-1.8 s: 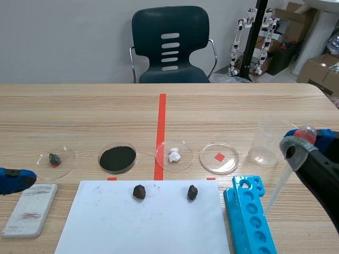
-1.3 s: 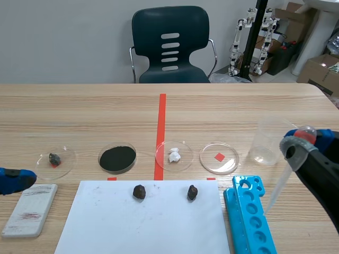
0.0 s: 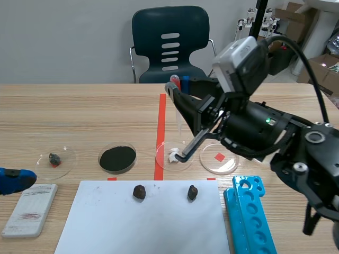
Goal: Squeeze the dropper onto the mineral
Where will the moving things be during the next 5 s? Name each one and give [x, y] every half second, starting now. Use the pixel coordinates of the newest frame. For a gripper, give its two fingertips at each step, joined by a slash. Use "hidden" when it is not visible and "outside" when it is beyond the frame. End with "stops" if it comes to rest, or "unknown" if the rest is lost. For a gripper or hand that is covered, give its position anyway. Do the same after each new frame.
clear plastic dropper with red band: [177, 103] [167, 110] [170, 118] [171, 120] [172, 121] [172, 122] [172, 122] [172, 122] [172, 122] [173, 120] [173, 120]
robot's right gripper: [171, 88]/[173, 86] [159, 96]/[161, 94] [164, 103]/[167, 102] [165, 104]/[167, 102] [165, 107]/[167, 106] [166, 107]/[167, 106] [166, 107]/[167, 106] [166, 107]/[167, 106] [166, 107]/[167, 106] [168, 104]/[169, 103] [168, 104]/[169, 104]

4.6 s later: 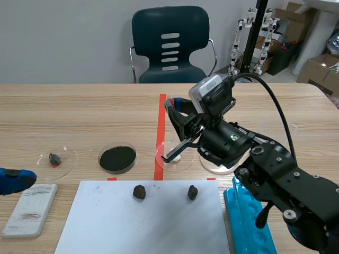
clear plastic dropper with red band: [173, 120] [173, 120] [174, 120] [174, 120] [173, 120] [173, 120] [173, 120] [185, 109] [224, 117] [268, 139] [294, 149]
robot's right gripper: [168, 104]/[169, 103] [168, 104]/[169, 104] [169, 104]/[170, 104] [169, 104]/[170, 104] [167, 105]/[168, 105] [167, 105]/[168, 105] [167, 105]/[168, 105] [175, 91]/[176, 90] [218, 92]/[219, 91] [281, 125]/[282, 124] [299, 132]/[300, 130]

